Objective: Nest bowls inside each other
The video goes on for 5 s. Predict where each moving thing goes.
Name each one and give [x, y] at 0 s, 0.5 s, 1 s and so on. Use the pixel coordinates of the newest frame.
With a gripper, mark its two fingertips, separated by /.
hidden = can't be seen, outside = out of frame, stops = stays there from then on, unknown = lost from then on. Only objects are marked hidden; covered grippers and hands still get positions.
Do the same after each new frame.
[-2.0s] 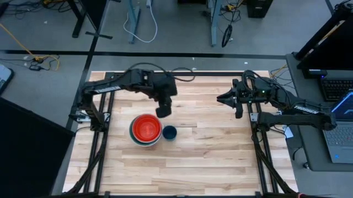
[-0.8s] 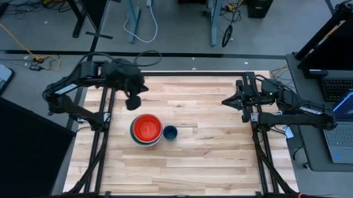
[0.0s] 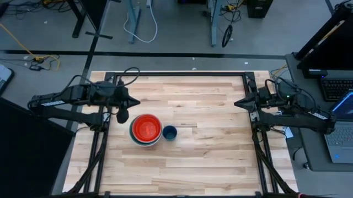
robot's left gripper: [141, 103]/[141, 103] [136, 105]/[136, 105] [135, 107]/[135, 107] [135, 107]/[135, 107] [139, 110]/[139, 110] [141, 112]/[141, 112] [141, 117]/[141, 117] stops
robot's right gripper: [234, 104]/[234, 104] [238, 109]/[238, 109] [239, 111]/[239, 111] [229, 111]/[229, 111] [225, 110]/[225, 110] [220, 109]/[220, 109] [216, 111]/[216, 111] [216, 115]/[216, 115] stops

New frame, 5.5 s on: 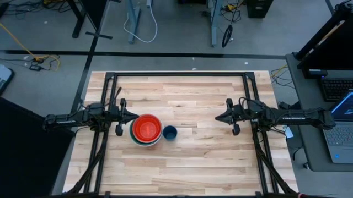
robot's right gripper: [215, 118]/[215, 118] [217, 119]/[217, 119] [220, 117]/[220, 117] [223, 120]/[223, 120] [223, 123]/[223, 123] stops

